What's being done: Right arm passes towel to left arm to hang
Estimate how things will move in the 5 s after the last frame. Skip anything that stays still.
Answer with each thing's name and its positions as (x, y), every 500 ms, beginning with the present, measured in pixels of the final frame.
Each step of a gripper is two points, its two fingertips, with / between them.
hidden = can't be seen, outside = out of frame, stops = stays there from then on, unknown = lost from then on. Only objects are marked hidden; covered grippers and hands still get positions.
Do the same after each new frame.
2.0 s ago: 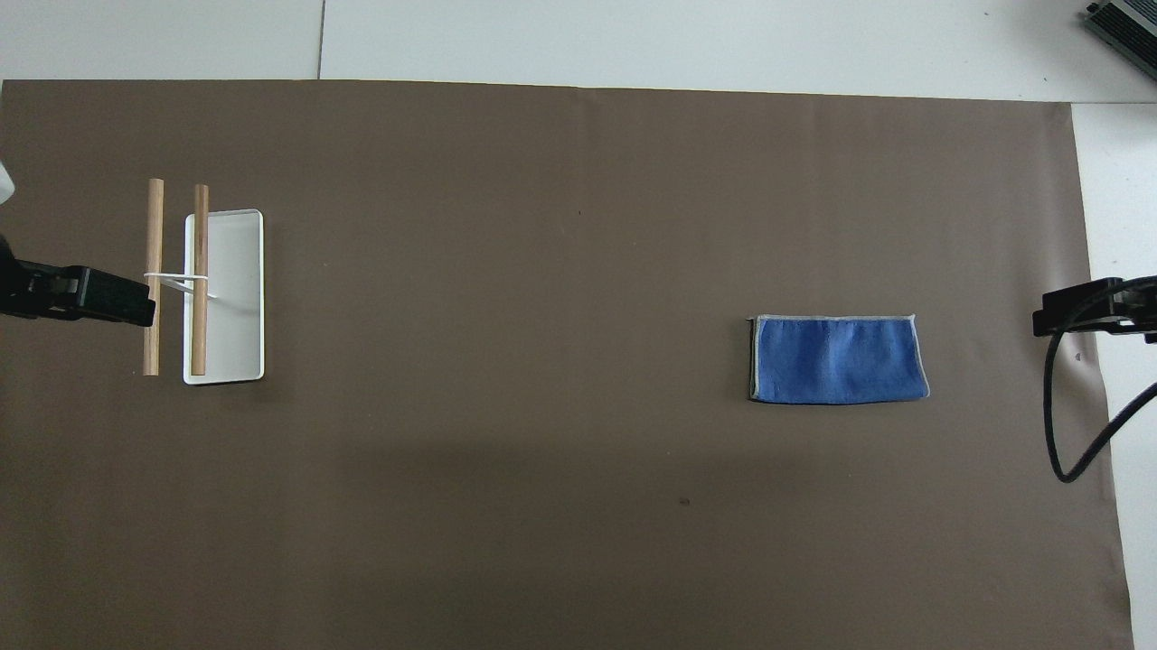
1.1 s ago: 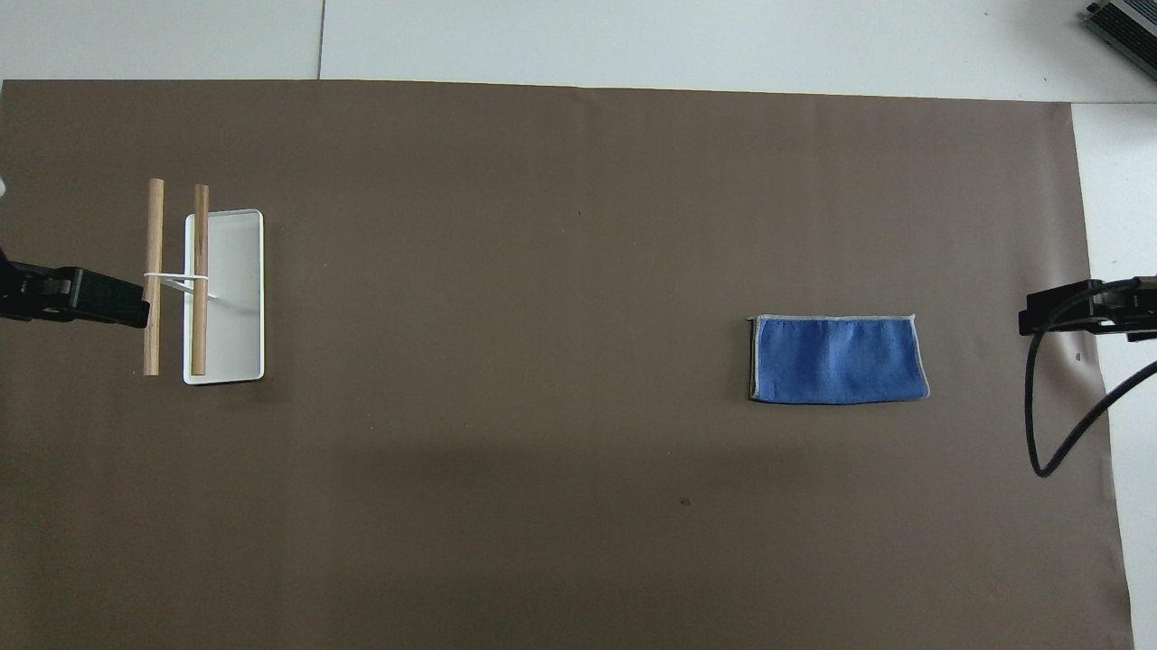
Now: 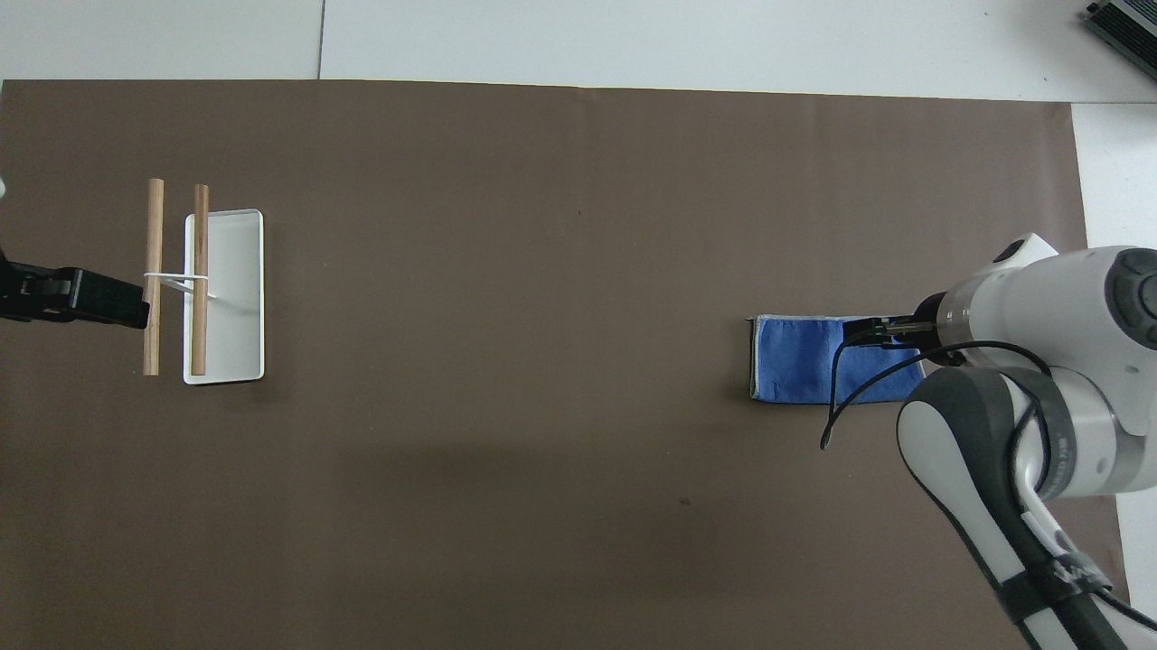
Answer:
blue towel: (839, 359) (839, 359) (839, 359) (838, 359) (828, 355) (806, 345) (739, 317) (645, 323) (575, 325) (559, 323) (559, 323)
robot's left gripper: (132, 313)/(22, 307) (132, 313)/(22, 307) (132, 313)/(22, 307) (132, 313)/(22, 307) (132, 313)/(22, 307) (132, 313)/(22, 307) (163, 303)/(56, 296) (345, 272)/(262, 299) (451, 286)/(397, 349) (517, 291)/(494, 374) (523, 289)/(514, 376)
robot's right gripper: (922, 337)/(851, 337) (879, 339)/(816, 339) (870, 350)/(811, 351) (858, 350)/(812, 353) (828, 347)/(823, 347) (791, 327)/(787, 328) (727, 303)/(723, 303) (642, 312)/(639, 311) (599, 310)/(598, 307) (583, 307)/(581, 304) (582, 307)/(581, 305)

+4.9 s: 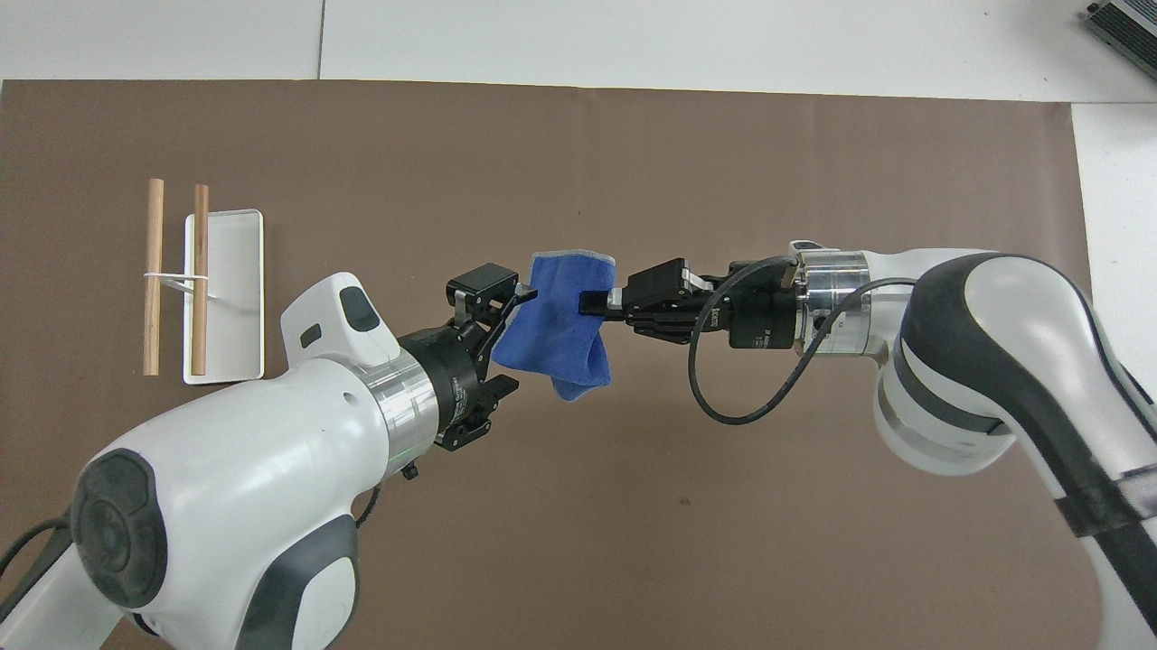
blue towel: (559, 323) (561, 323) (564, 323) (545, 323) (435, 298) (288, 267) (180, 265) (153, 273) (169, 274) (177, 274) (196, 274)
robot's left gripper: (523, 286)/(513, 373) (526, 309)/(523, 343) (520, 320)/(520, 322) (486, 299)/(486, 301) (382, 251)/(382, 253) (207, 214)/(207, 215) (71, 237)/(73, 239) (40, 252)/(46, 259) (3, 225)/(61, 287) outside/(12, 292) (88, 205)/(82, 282)
robot's right gripper: (582, 307)/(581, 305) (582, 307)/(581, 305) (582, 307)/(581, 305) (593, 306)/(587, 290) (713, 299)/(671, 283) (850, 268)/(783, 274) (941, 265)/(856, 269) (1046, 270)/(948, 269) (1122, 303)/(1022, 292) (1124, 312)/(1024, 300) (1131, 314)/(1031, 302)

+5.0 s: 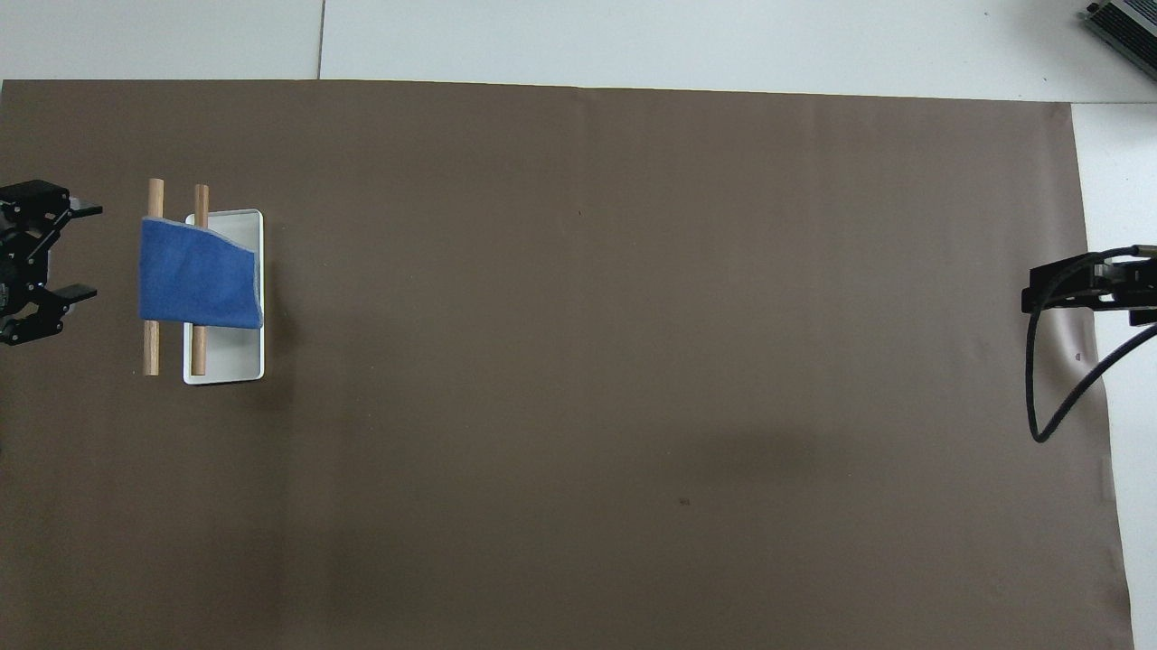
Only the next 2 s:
robot's left gripper: (98, 205)/(87, 282) (232, 214)/(171, 270) (213, 194)/(120, 212) (158, 228)/(45, 216) (127, 303)/(20, 287)

